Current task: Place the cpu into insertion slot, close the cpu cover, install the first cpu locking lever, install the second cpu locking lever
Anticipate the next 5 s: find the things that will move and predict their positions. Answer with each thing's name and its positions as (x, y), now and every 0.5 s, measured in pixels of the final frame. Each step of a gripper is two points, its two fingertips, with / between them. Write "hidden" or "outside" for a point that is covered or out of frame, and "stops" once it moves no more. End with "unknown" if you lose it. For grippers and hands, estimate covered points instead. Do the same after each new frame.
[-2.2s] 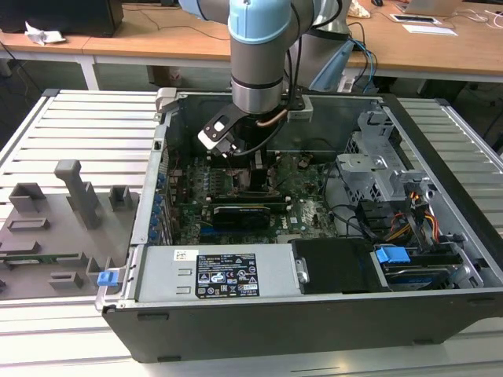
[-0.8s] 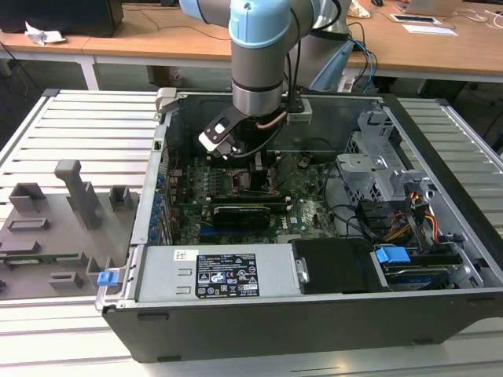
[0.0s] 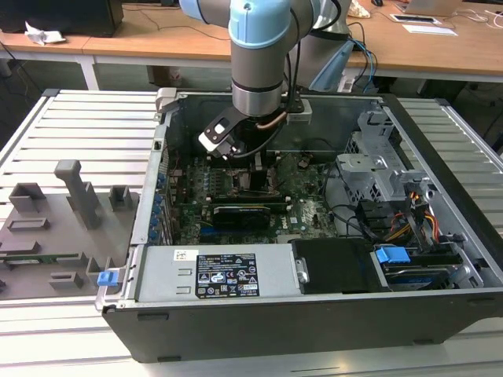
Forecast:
gripper: (256, 192)/(254, 176) (256, 192)/(253, 174) (256, 192)/(253, 173) (256, 192)/(253, 173) (256, 191)/(253, 172) (256, 188)/(253, 170) (255, 186)/(254, 175) (255, 180)/(255, 179) stops

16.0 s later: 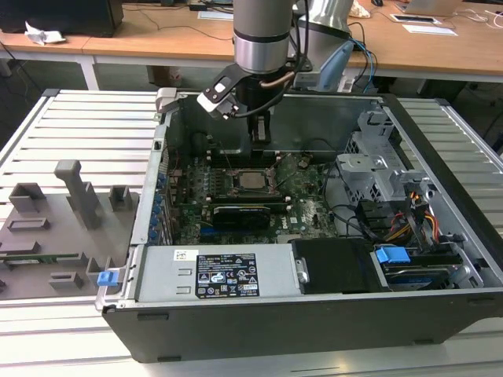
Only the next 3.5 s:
gripper: (257, 159)/(257, 159) (257, 157)/(257, 156) (257, 154)/(257, 154) (263, 154)/(263, 154) (270, 154)/(270, 154) (273, 156)/(273, 156) (279, 156)/(279, 156) (282, 156)/(282, 156)

